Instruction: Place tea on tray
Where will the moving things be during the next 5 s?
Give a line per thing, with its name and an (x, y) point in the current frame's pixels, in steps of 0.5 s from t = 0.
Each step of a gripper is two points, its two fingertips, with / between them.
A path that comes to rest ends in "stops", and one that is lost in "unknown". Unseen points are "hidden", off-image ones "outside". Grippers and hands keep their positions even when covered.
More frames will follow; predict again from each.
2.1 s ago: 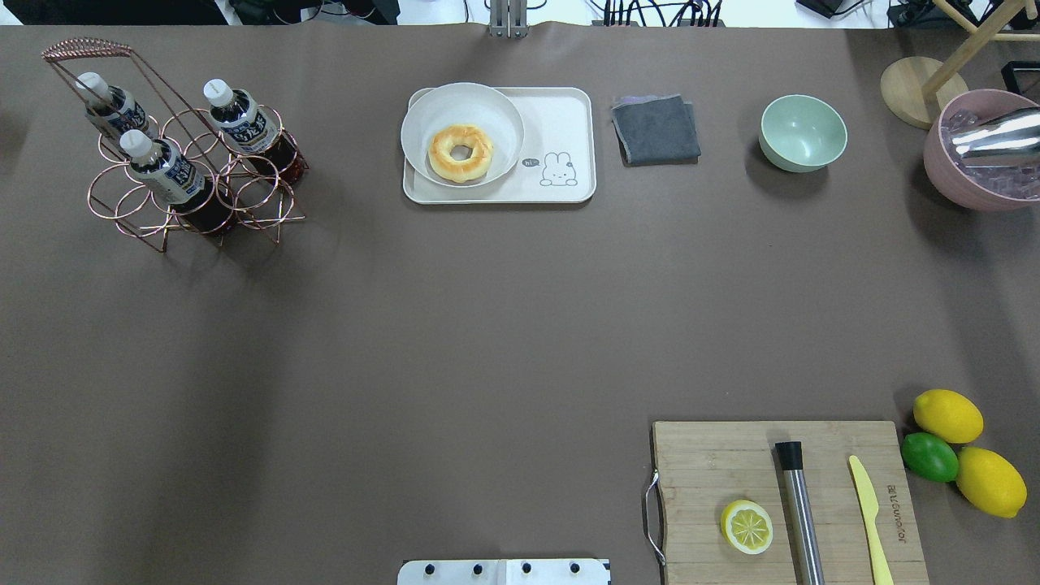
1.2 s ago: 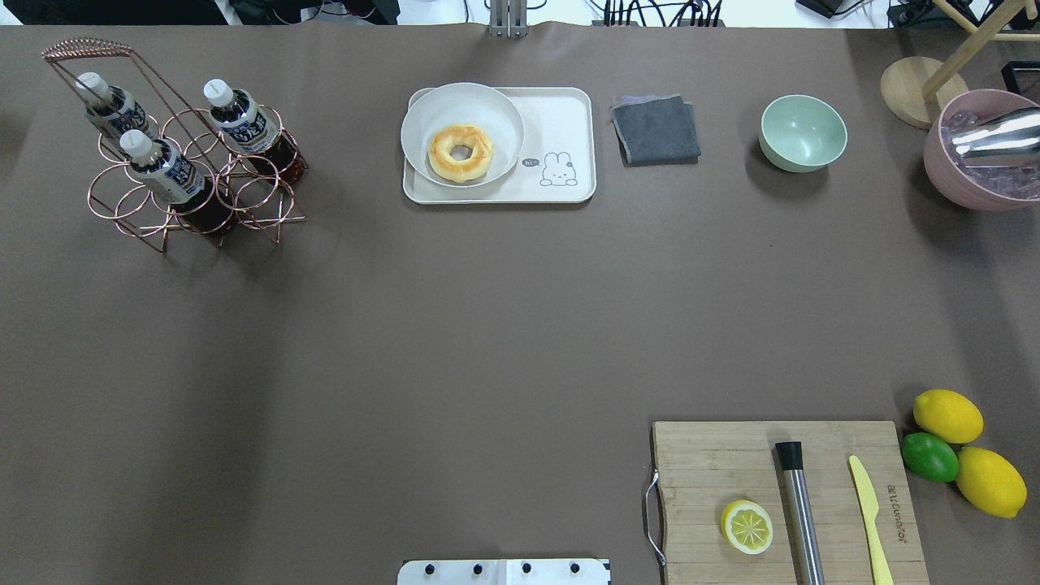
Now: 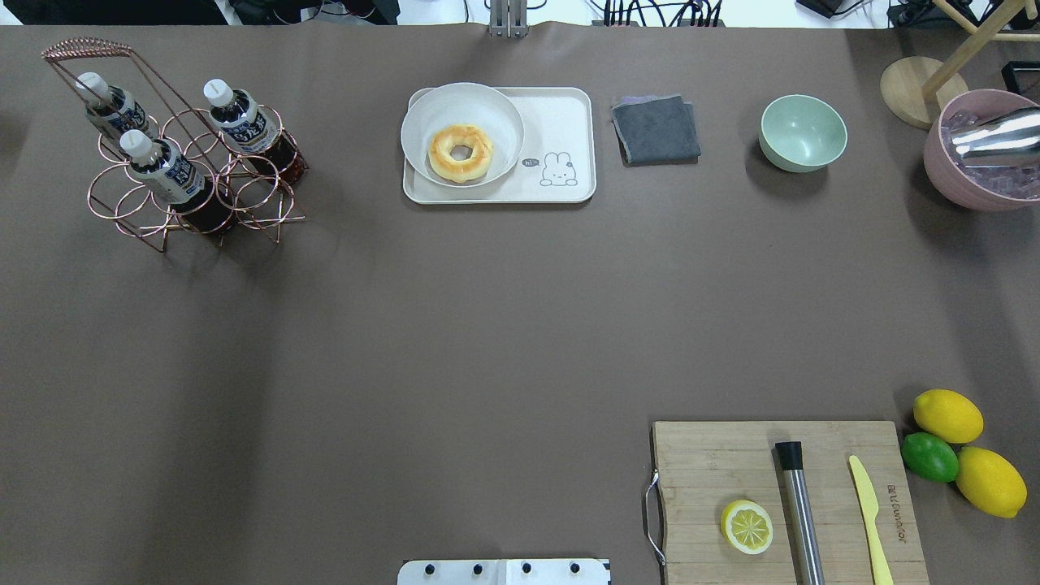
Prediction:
robot's left gripper: outside outside outside outside outside outside outside outside/(19, 168) (86, 139)/(146, 142) (111, 138)/(167, 147) (119, 142)/(164, 149)

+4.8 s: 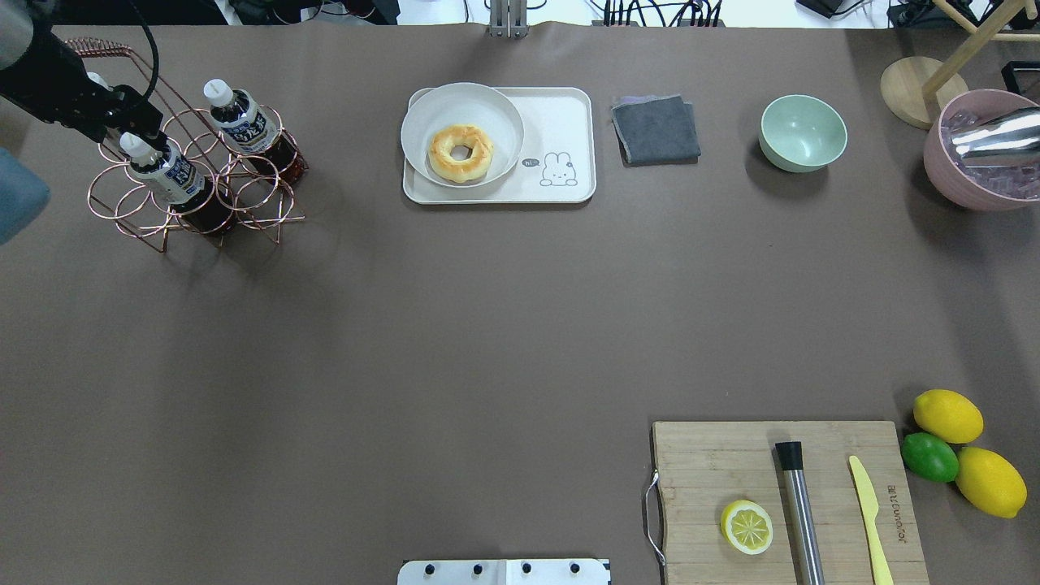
tea bottle with white cap: (179, 184) (179, 184) (161, 161) (153, 146) (278, 205) (404, 264) (472, 309) (498, 337) (500, 342) stops
robot's left gripper: (116, 141)/(165, 149) (133, 144)/(156, 148) (110, 117)/(134, 120) (77, 80)/(106, 84) (169, 102)/(201, 102) (388, 224)/(418, 223) (472, 286)/(500, 285) (485, 309)/(514, 309) (488, 318)/(516, 318) (491, 322)/(519, 322) (476, 322)/(528, 322)

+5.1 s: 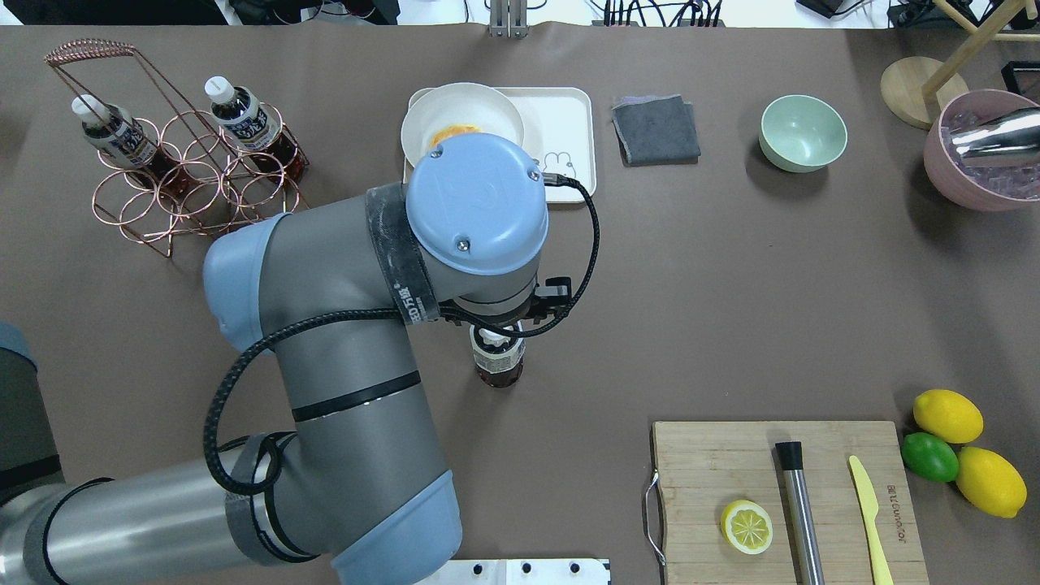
tea bottle with white cap: (497, 348) (497, 348) (497, 348) (497, 348) (497, 348) (497, 348) (497, 348) (496, 341) (520, 248) (554, 137) (572, 101)
robot's left gripper: (469, 319)/(533, 319) (367, 244)/(442, 244) (188, 173)/(268, 177) (78, 144)/(159, 151) (53, 140)/(133, 149) (33, 135)/(113, 144) (33, 136)/(113, 145) (30, 140)/(110, 148) outside/(50, 161) outside outside
robot's right gripper: outside (1014, 160)/outside (768, 167)/(832, 171) (561, 262)/(632, 270) (473, 324)/(544, 332) (469, 328)/(530, 336) (470, 328)/(513, 334) (476, 323)/(503, 326) (519, 216)/(548, 217) (543, 74)/(568, 75) (562, 43)/(586, 43)

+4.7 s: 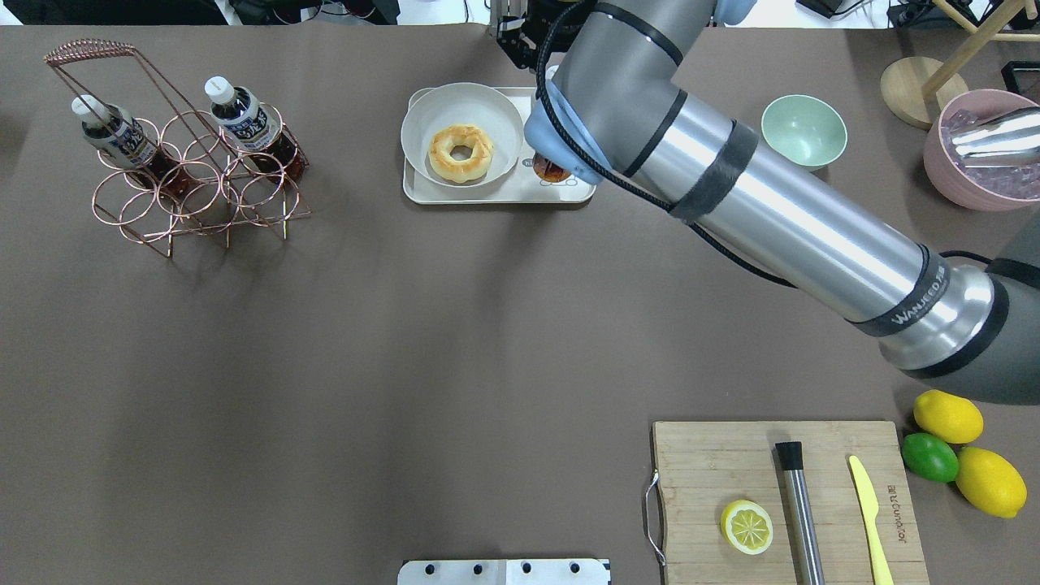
tea bottle with white cap: (559, 128) (580, 84) (578, 89) (574, 96) (570, 104) stops
robot's right gripper: (558, 51)/(582, 52) (557, 42)/(581, 42) (547, 53)/(570, 54) (548, 61)/(571, 62) (542, 64)/(579, 65) (548, 42)/(616, 46) (723, 56)/(796, 52) (944, 110)/(1012, 94) outside outside outside

